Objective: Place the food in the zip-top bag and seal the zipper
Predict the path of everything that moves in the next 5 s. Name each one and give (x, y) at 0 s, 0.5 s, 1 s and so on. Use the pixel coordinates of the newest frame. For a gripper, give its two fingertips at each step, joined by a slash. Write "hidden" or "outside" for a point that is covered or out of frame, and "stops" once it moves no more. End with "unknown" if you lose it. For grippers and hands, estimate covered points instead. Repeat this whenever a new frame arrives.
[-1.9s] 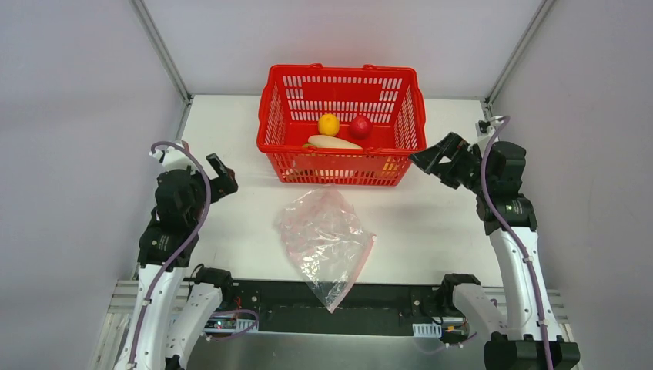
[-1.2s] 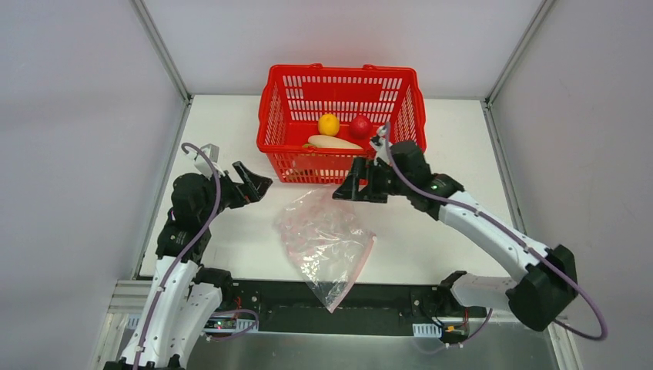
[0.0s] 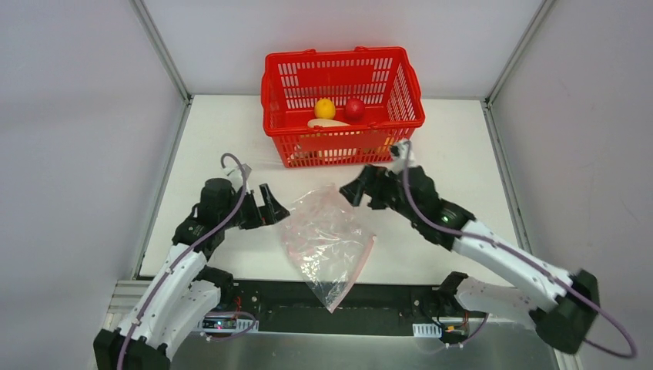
clear zip-top bag: (325, 243) (326, 243) (328, 244) (325, 244) (322, 242) (316, 237) (312, 234) (311, 232) (317, 225) (318, 221) (315, 218)
robot's left gripper: (267, 215)/(289, 211) (276, 220)/(295, 216) (283, 221)/(288, 220) (284, 220)/(285, 220) (273, 218)/(273, 218) (265, 224)/(265, 224) (266, 227)/(266, 227) (266, 227)/(266, 227) (258, 225)/(258, 225) (246, 225)/(266, 215) (304, 216)/(324, 227)
robot's right gripper: (341, 188)/(365, 189) (370, 237)/(382, 245) (369, 261)/(374, 265) (364, 254)/(367, 258) (369, 247)/(369, 247) (364, 244)/(368, 248) (348, 239)/(353, 244) (342, 238)/(342, 238) (365, 222)/(365, 222) (366, 228)/(366, 228) (352, 213)/(352, 213)

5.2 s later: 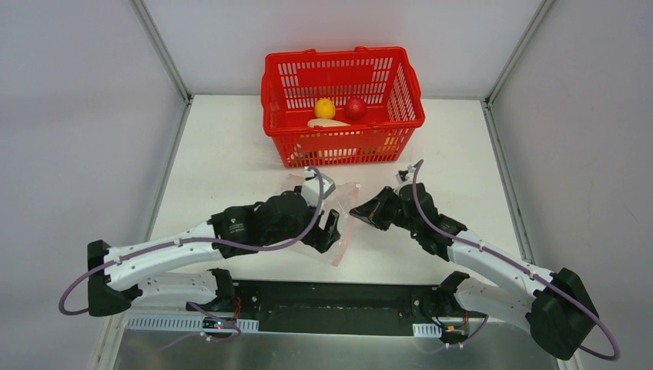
clear zip-top bag: (314, 217) (311, 214) (309, 213) (307, 210) (308, 210) (308, 208) (308, 207) (310, 207) (309, 207) stops
robot's left gripper: (320, 217)/(340, 233) (336, 217)/(353, 233) (335, 217)/(347, 229) (330, 213)/(342, 223) (329, 211)/(340, 221) (332, 214)/(350, 232) (330, 212)/(349, 230) (330, 208)/(349, 225) (329, 209)/(341, 219) (334, 211)/(335, 212) (329, 211)/(329, 211)

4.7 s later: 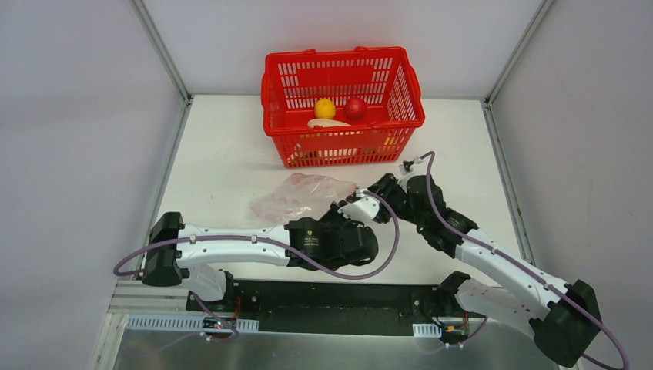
clear zip-top bag: (305, 208) (304, 208) (305, 208) (307, 208) (308, 208) (307, 208) (309, 208) (306, 208) (303, 208) (293, 208) (282, 208)
robot's left gripper: (333, 212)/(333, 212) (327, 210)/(327, 210) (327, 211)/(327, 211) (329, 213)/(329, 213) (328, 209)/(335, 214) (327, 206)/(332, 209) (327, 209)/(328, 209) (306, 202)/(306, 202) (310, 207)/(310, 207) (297, 207)/(297, 207) (286, 209)/(286, 209)
robot's right gripper: (347, 198)/(352, 204) (352, 204)/(358, 211) (345, 202)/(350, 208) (343, 201)/(343, 202) (342, 204)/(342, 204) (343, 208)/(343, 208) (344, 205)/(344, 205) (350, 218)/(350, 218) (344, 216)/(348, 219) (362, 125)/(376, 129) (381, 100)/(401, 107)

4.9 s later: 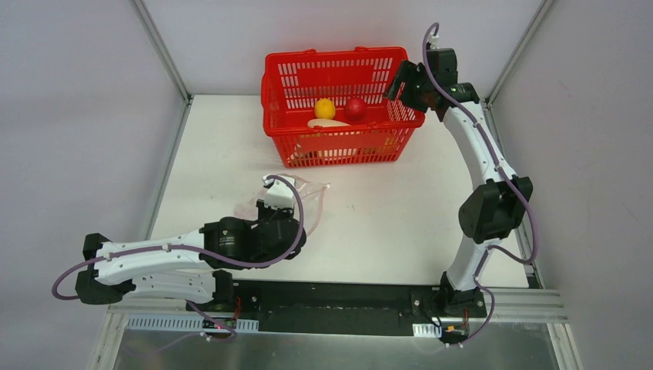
red plastic basket: (342, 106) (356, 118) (364, 124) (370, 127) (375, 131) stops
long white radish with leaves: (333, 128) (349, 137) (358, 143) (364, 148) (370, 152) (374, 146) (378, 139) (382, 132) (367, 188) (353, 234) (344, 238)
short white radish with leaves: (334, 153) (345, 164) (351, 170) (355, 174) (360, 178) stops
yellow apple: (324, 108) (343, 117) (352, 122) (358, 125) (364, 128) hidden hidden hidden (392, 144) stops
round red fruit: (355, 108) (372, 120) (388, 132) (403, 144) (418, 156) hidden hidden hidden hidden (418, 158) (418, 158)
small green vegetable: hidden (326, 141) (330, 143) (335, 146) (339, 149) stops
robot's left gripper: (287, 209)/(287, 209) (277, 210)/(277, 210) (274, 210)/(274, 210) (277, 212)/(277, 212) (284, 213)/(284, 213) (287, 214)/(287, 214) (288, 215)/(289, 215) (292, 214)/(292, 214) (297, 214)/(297, 214) (302, 215)/(302, 215) (310, 215)/(310, 215)
robot's right gripper: (384, 95)/(404, 102) (380, 123)/(401, 129) (407, 147)/(434, 154) (382, 152)/(405, 151) (369, 157)/(391, 152) (371, 164)/(384, 162) (379, 138)/(397, 135) (377, 144)/(391, 144) (365, 197)/(372, 201) (351, 249)/(364, 250) (347, 254)/(363, 253)

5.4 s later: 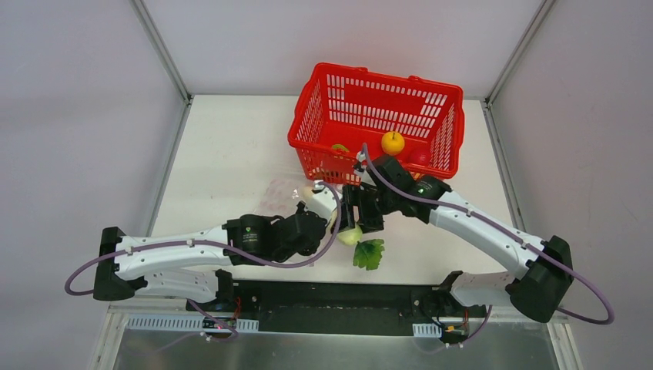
clear zip-top bag: (293, 214) (292, 217) (292, 220) (293, 220) (293, 220) (294, 221) (297, 225) (295, 226) (281, 222) (294, 227) (291, 226)
long white radish with leaves: (339, 223) (332, 227) (328, 243) (328, 243) (327, 242) (321, 238) (309, 235) (292, 232) (276, 228) (291, 238) (286, 236)
robot's left gripper: (322, 226)/(322, 226) (321, 221)/(321, 221) (316, 221)/(316, 221) (315, 220)/(315, 220) (315, 218)/(315, 218) (316, 219)/(316, 219) (322, 223)/(322, 223) (321, 220)/(321, 220) (281, 206)/(281, 206) (294, 217)/(294, 217) (303, 219)/(303, 219)
robot's right gripper: (334, 231)/(351, 232) (326, 227)/(343, 231) (329, 241)/(344, 244) (334, 255)/(353, 258) (324, 257)/(339, 261) (328, 252)/(333, 254) (316, 239)/(322, 240) (305, 229)/(312, 230) (316, 221)/(326, 215) (368, 119)/(393, 119) (363, 151)/(382, 145)

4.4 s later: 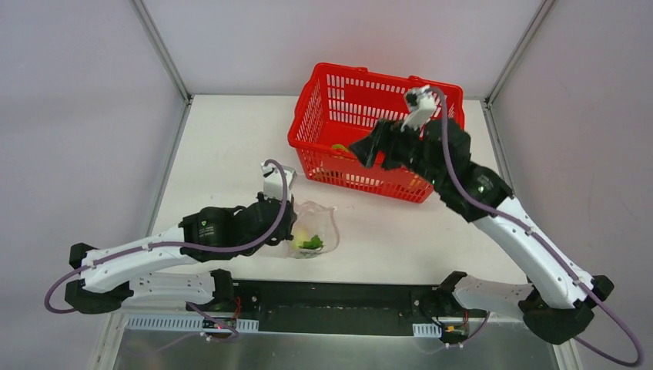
long white radish with leaves: (292, 238) (287, 237) (282, 235) (278, 234) stops
short white radish with leaves: (360, 179) (361, 179) (362, 180) (363, 178) (367, 167) (364, 141) (369, 121) (359, 158) (347, 207) (334, 235) (330, 227)
robot's left gripper: (296, 213)/(296, 213) (304, 218)/(304, 218) (294, 219)/(294, 219) (294, 219)/(294, 219) (293, 220)/(293, 220) (295, 220)/(295, 220) (296, 219)/(296, 219) (304, 219)/(304, 219) (305, 217)/(305, 217) (296, 212)/(296, 212) (309, 223)/(309, 223)
robot's right gripper: (351, 146)/(373, 143) (367, 139)/(388, 135) (357, 162)/(375, 157) (359, 184)/(372, 174) (361, 179)/(368, 173) (369, 154)/(379, 147) (371, 138)/(383, 133) (362, 182)/(368, 178) (356, 231)/(362, 226) (348, 261)/(358, 255) (342, 246)/(353, 239)

